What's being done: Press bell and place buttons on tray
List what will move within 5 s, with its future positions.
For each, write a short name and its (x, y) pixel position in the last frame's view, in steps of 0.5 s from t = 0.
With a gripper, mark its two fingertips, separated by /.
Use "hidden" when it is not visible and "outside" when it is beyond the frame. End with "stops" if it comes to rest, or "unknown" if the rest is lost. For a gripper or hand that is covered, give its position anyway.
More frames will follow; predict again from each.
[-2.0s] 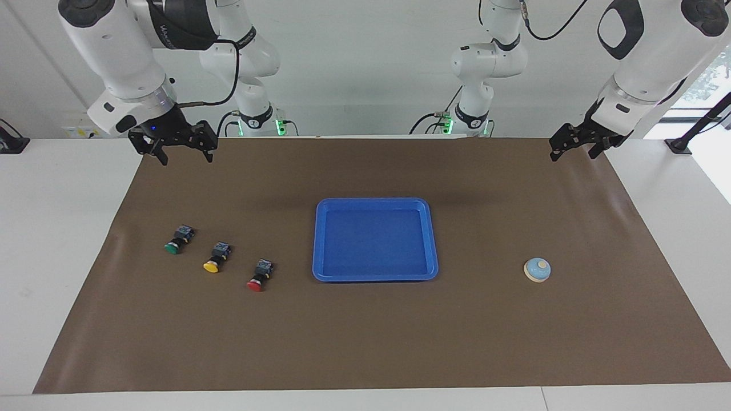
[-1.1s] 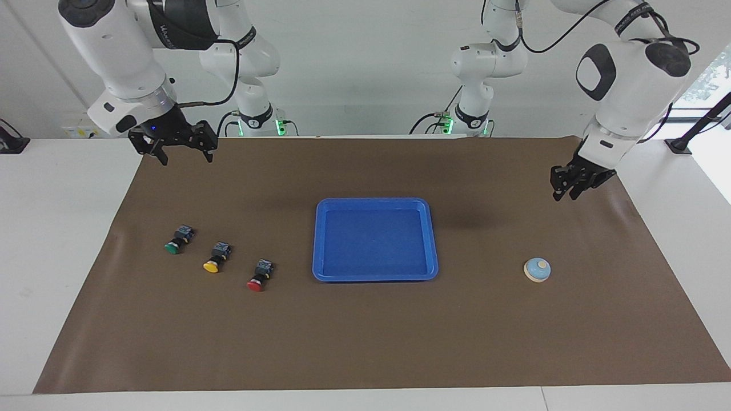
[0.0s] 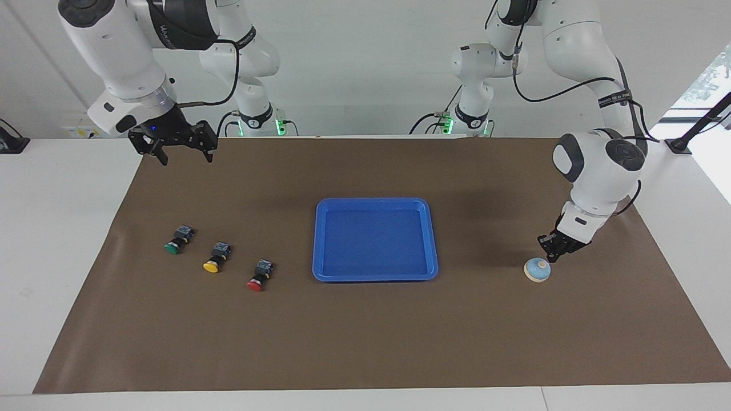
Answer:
left gripper: (164, 164)/(210, 161) (164, 164)/(210, 161) (164, 164)/(210, 161) (164, 164)/(210, 161) (164, 164)/(210, 161) (164, 164)/(210, 161) (164, 164)/(210, 161) (164, 164)/(210, 161) (164, 164)/(209, 161) (169, 166)/(215, 163) (199, 190)/(240, 190)
right gripper: (548, 260)/(553, 261) (547, 268)/(552, 269) (546, 272)/(551, 273) (547, 271)/(552, 272) (546, 268)/(550, 269) (548, 260)/(553, 261) (563, 220)/(576, 220) (560, 174)/(593, 172) (553, 167)/(590, 164) stops

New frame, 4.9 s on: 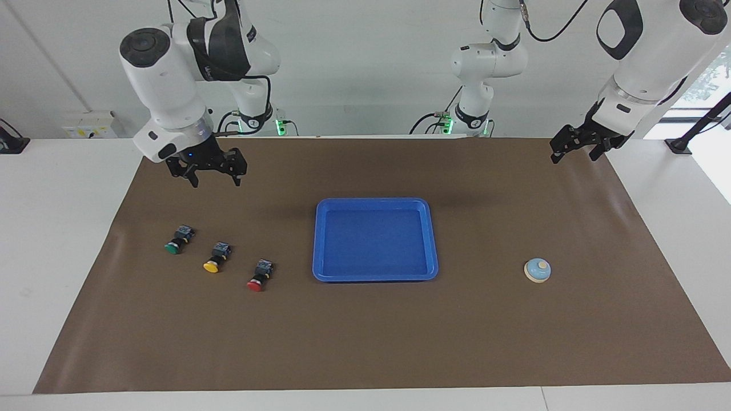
red push button: (260, 275) (260, 275) (260, 275) (260, 275) (260, 275) (259, 275) (274, 266) (312, 250) (334, 246) stops
left gripper: (195, 186)/(238, 185) (225, 223)/(262, 226) (233, 244)/(269, 247) (238, 261)/(272, 265) (241, 271)/(270, 276) (249, 272)/(266, 275) (268, 263)/(279, 265) (306, 246)/(318, 247) (329, 242)/(340, 243) (333, 244)/(344, 245) (329, 241)/(349, 243)

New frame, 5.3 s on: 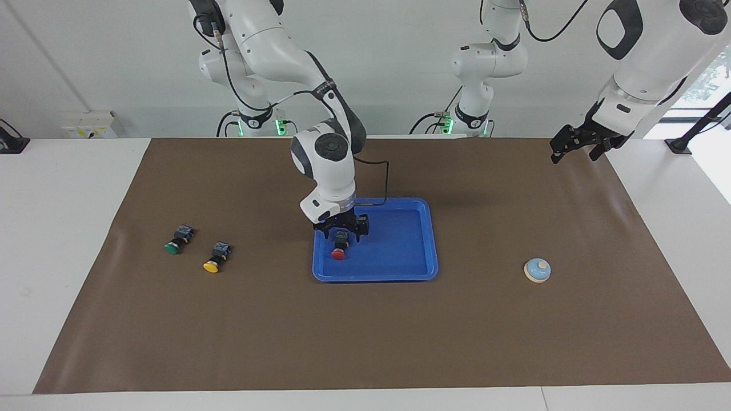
yellow push button: (217, 258) (217, 258) (217, 258) (217, 258) (217, 258) (216, 258) (220, 257) (263, 247) (332, 234) (365, 235) (371, 239)
left gripper: (327, 239)/(358, 241) (296, 229)/(331, 234) (243, 232)/(279, 240) (196, 243)/(229, 253) (201, 252)/(229, 260) (210, 254)/(226, 260) (216, 254)/(228, 258) (259, 243)/(271, 247) (328, 230)/(340, 233) (360, 231)/(373, 234) (365, 236)/(380, 238)

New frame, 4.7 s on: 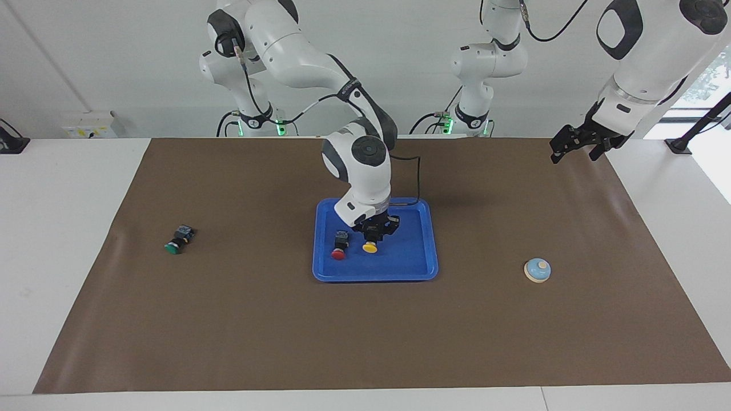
green push button: (178, 240) (178, 240) (178, 240) (178, 240) (178, 240) (178, 240) (178, 240) (178, 240) (177, 240) (192, 242) (259, 235)
left gripper: (367, 234)/(379, 236) (363, 237)/(380, 240) (349, 230)/(380, 235) (286, 227)/(322, 237) (214, 231)/(251, 243) (156, 239)/(187, 249) (161, 233)/(187, 242) (165, 234)/(189, 242) (171, 235)/(187, 241) (188, 238)/(200, 242) (255, 230)/(268, 234)

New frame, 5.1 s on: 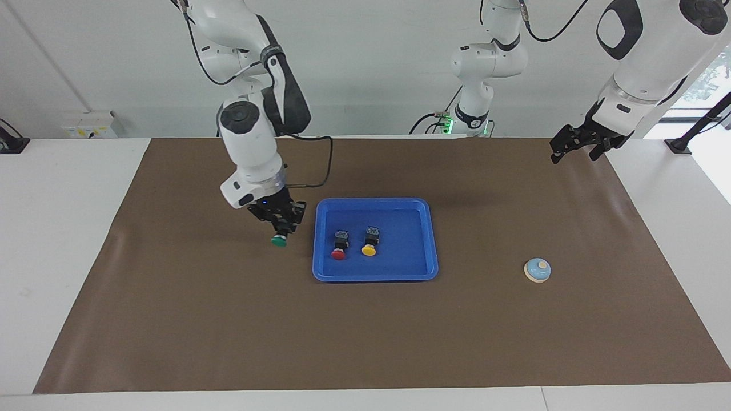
green push button: (282, 232) (360, 221) (393, 231) (401, 233) (403, 232) stops
left gripper: (278, 227)/(290, 231) (356, 217)/(368, 220) (388, 227)/(400, 228) (395, 228)/(408, 229) (392, 227)/(413, 229) (377, 224)/(410, 227) (295, 216)/(334, 222) (227, 211)/(270, 213) (168, 187)/(213, 185) (147, 157)/(193, 155) (145, 160)/(191, 158)
right gripper: (555, 163)/(594, 160) (555, 163)/(594, 160) (555, 163)/(594, 160) (555, 163)/(594, 160) (555, 163)/(594, 160) (555, 163)/(594, 160) (554, 166)/(593, 163) (551, 189)/(583, 187) (549, 248)/(553, 249) (541, 266)/(546, 267) (541, 266)/(546, 267)

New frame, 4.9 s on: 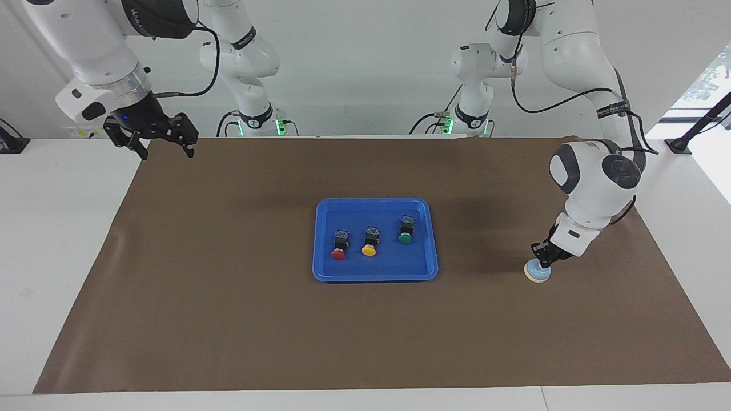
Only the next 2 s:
right gripper: (541, 266)/(546, 267) (540, 265)/(545, 266) (550, 256)/(555, 257) (559, 224)/(574, 223) (552, 176)/(586, 174)

